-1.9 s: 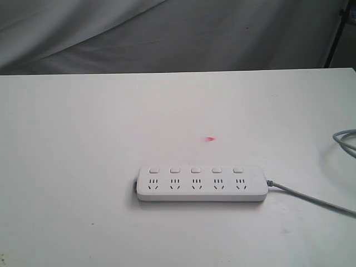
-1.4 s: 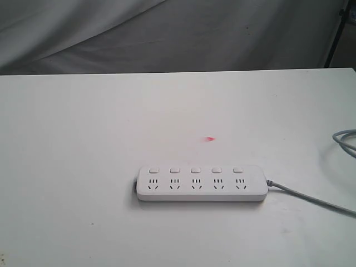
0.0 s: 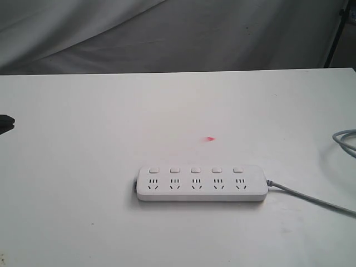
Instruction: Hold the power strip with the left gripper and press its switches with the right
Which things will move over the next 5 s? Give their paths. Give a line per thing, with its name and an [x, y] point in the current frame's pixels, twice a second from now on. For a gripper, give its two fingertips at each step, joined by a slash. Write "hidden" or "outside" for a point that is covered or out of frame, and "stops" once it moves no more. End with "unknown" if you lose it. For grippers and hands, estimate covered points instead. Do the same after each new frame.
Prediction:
left gripper: [14, 120]/[14, 126] [32, 107]/[33, 112] [54, 105]/[55, 113] [46, 100]/[46, 109] [41, 95]/[41, 103] [70, 112]/[71, 121] [85, 124]/[89, 152] [124, 136]/[121, 181] [140, 151]/[137, 198] [151, 156]/[149, 202] [153, 158]/[152, 199]

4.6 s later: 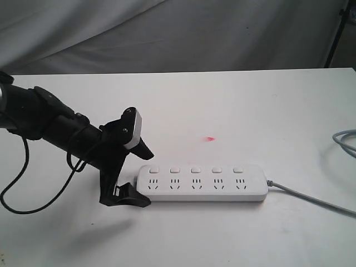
left gripper: [154, 156]/[151, 203] [153, 159]/[152, 198] [153, 161]/[154, 194] stops

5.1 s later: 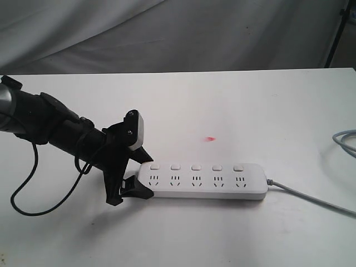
right gripper: outside [233, 43]/[234, 56] [174, 98]/[173, 113] [156, 112]/[154, 140] [155, 119]/[152, 147] [152, 126]/[149, 155] [148, 134]/[146, 163] [147, 133]/[145, 162] [148, 131]/[145, 162] [149, 132]/[147, 162] [151, 133]/[149, 163]

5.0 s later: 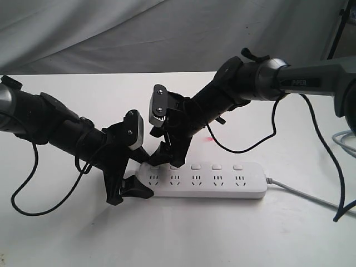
right gripper: [151, 133]/[149, 163] [152, 135]/[150, 164] [153, 132]/[151, 162] [154, 127]/[152, 158] [160, 129]/[158, 159] [167, 130]/[166, 160] [168, 131]/[166, 161] [168, 134]/[166, 163] [169, 133]/[166, 163] [169, 133]/[166, 163] [169, 130]/[167, 161]

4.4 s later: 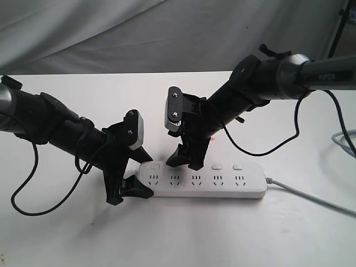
right gripper: [169, 133]/[166, 164] [169, 130]/[167, 161] [169, 127]/[167, 159] [169, 124]/[168, 156] [179, 123]/[178, 155] [189, 122]/[188, 154] [189, 127]/[188, 157] [189, 132]/[188, 161] [190, 133]/[189, 163] [192, 132]/[190, 162] [193, 135]/[192, 165]

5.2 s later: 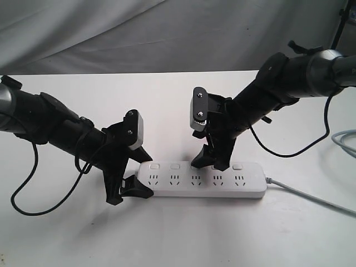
right gripper: [193, 135]/[191, 165] [189, 128]/[188, 160] [185, 123]/[185, 156] [205, 123]/[204, 154] [210, 126]/[210, 156] [209, 131]/[209, 161] [208, 134]/[207, 163] [208, 135]/[206, 164] [206, 128]/[204, 158] [205, 122]/[203, 152] [216, 120]/[215, 150]

